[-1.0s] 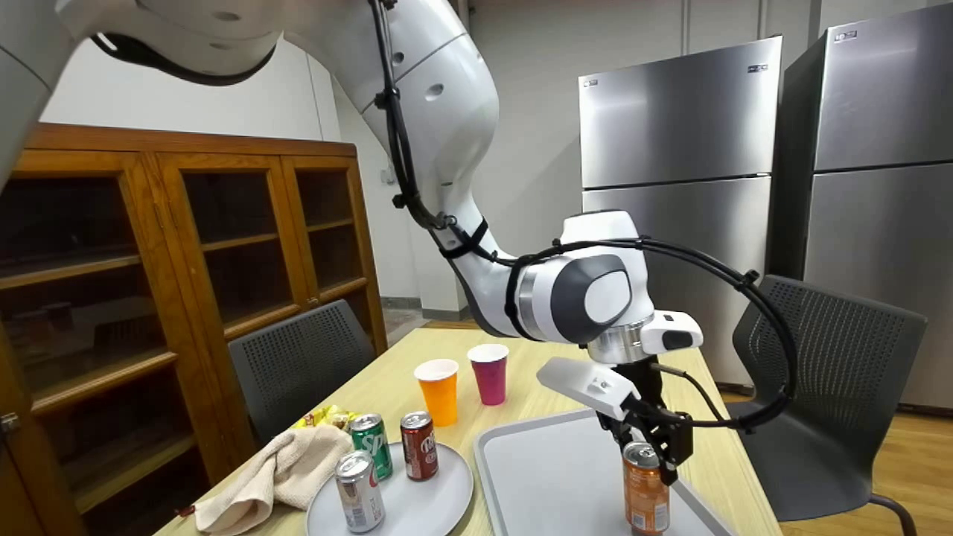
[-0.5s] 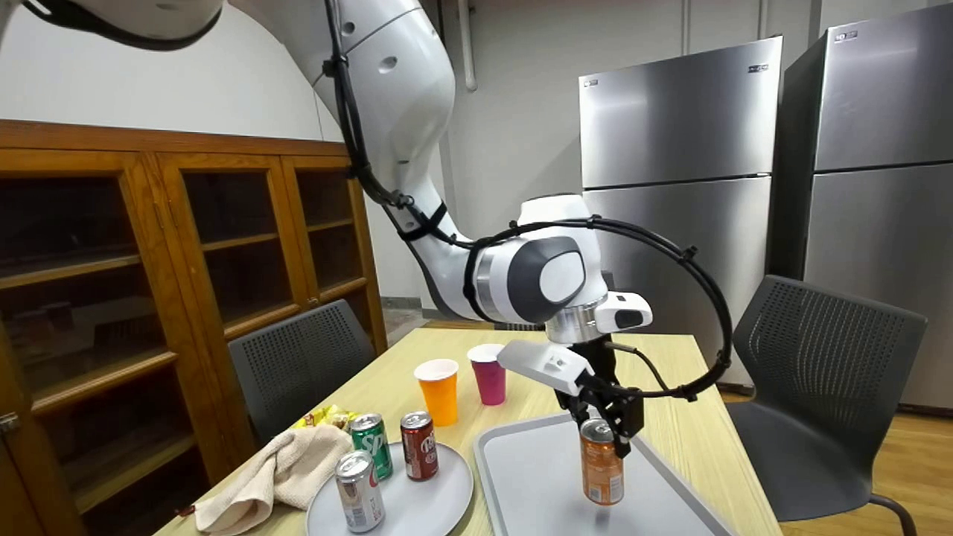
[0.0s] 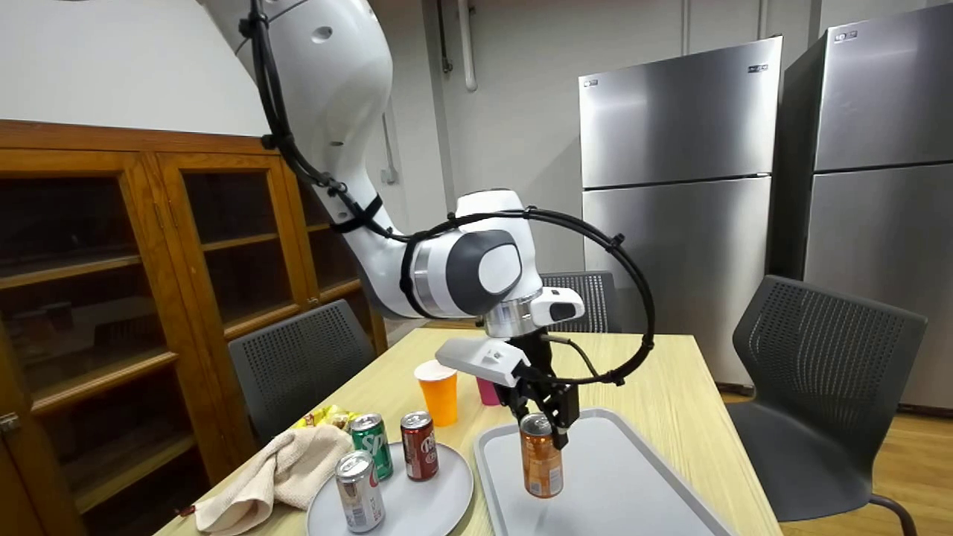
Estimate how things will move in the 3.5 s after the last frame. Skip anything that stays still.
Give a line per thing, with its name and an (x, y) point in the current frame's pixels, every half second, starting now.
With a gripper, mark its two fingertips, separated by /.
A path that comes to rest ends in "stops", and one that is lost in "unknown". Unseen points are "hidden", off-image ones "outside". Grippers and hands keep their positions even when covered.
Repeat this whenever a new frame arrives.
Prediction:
orange soda can: (542, 456) (491, 451) (447, 454) (424, 458) (418, 471) (420, 476) stops
gripper: (563, 445)/(530, 434) (511, 439)/(480, 430) (465, 439)/(436, 432) (441, 443)/(412, 437) (435, 455)/(407, 448) (434, 462)/(406, 455) (437, 461)/(409, 454) (454, 440)/(414, 431)

